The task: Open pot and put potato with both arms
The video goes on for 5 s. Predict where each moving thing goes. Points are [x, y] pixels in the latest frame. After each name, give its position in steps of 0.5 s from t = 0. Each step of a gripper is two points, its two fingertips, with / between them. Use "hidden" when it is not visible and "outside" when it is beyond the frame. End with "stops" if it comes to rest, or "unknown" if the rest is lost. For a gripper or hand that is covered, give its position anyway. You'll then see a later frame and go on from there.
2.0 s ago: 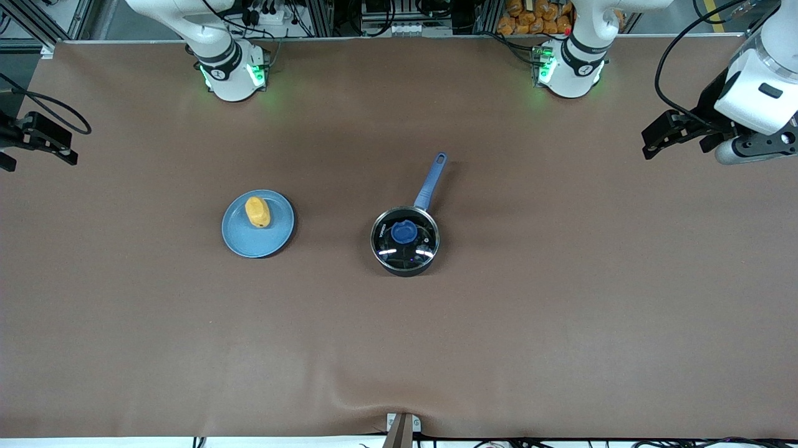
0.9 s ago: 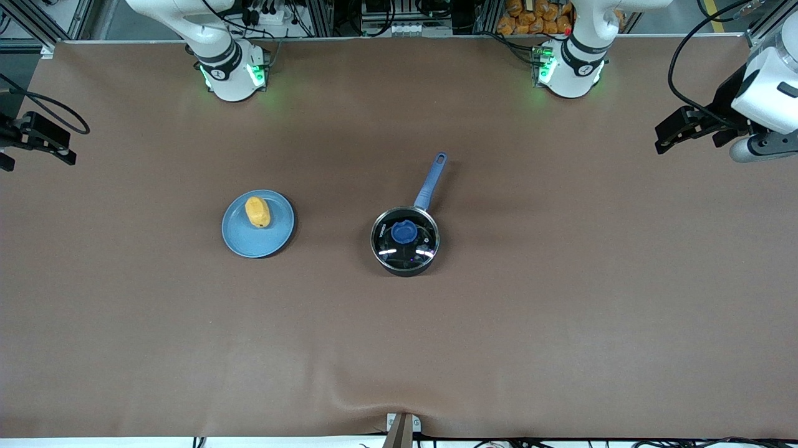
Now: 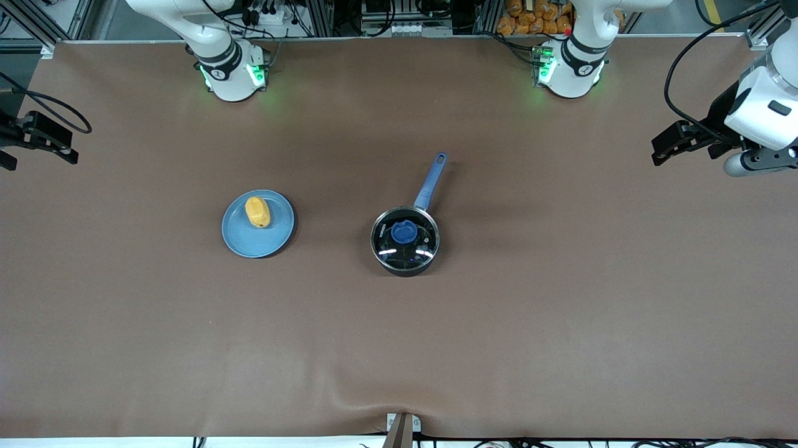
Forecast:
robot's left gripper: [657, 162]/[708, 155] [654, 164]/[705, 157] [651, 164]/[702, 158] [622, 168]/[672, 164] [495, 195]/[539, 188] [409, 227]/[448, 223] [388, 234]/[424, 227] [387, 238]/[422, 230] [387, 235]/[416, 228] [391, 235]/[415, 230] [402, 225]/[429, 218]
robot's right gripper: [18, 165]/[75, 159] [27, 166]/[84, 159] [32, 166]/[88, 158] [51, 169]/[106, 160] [106, 186]/[154, 176] [171, 202]/[212, 192] [212, 211]/[246, 203] [233, 214]/[265, 205] [239, 217]/[270, 209] [242, 219]/[272, 211] [247, 217]/[269, 211]

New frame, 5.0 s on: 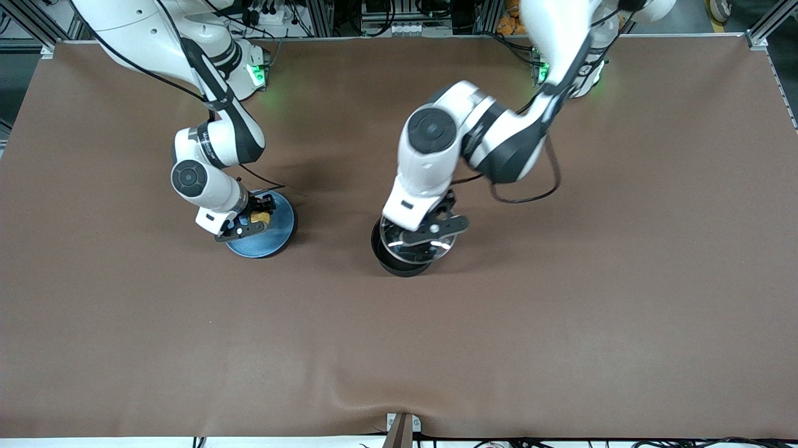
glass pot lid with blue knob: [418, 230] [525, 239] [585, 259] stops
yellow potato: [257, 212] [247, 212] [283, 205] hidden hidden hidden hidden hidden hidden [404, 243] [404, 240]
robot's left gripper: [404, 224]/[430, 217] [510, 232]/[541, 226] [581, 258]/[607, 252] [579, 259]/[602, 254] [576, 260]/[598, 255] [579, 270]/[611, 264] [622, 249]/[663, 241] [655, 202]/[703, 194] [657, 178]/[708, 171] [662, 167]/[714, 160] [668, 163]/[719, 155]
robot's right gripper: [248, 217]/[268, 211] [238, 216]/[258, 211] [267, 207]/[291, 203] [358, 213]/[381, 213] [386, 229]/[407, 231] [387, 235]/[408, 236] [391, 237]/[411, 238] [396, 240]/[416, 241] [396, 241]/[416, 242] [392, 240]/[419, 242] [390, 240]/[409, 242]

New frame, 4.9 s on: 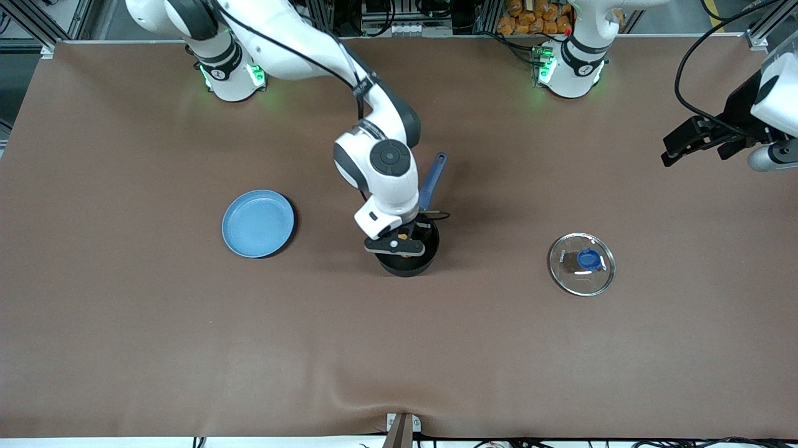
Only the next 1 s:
robot's left gripper: [666, 163]/[718, 155] [660, 162]/[710, 155] [649, 160]/[700, 154]
robot's right gripper: [391, 242]/[413, 243] [324, 208]/[341, 209] [147, 176]/[196, 172]

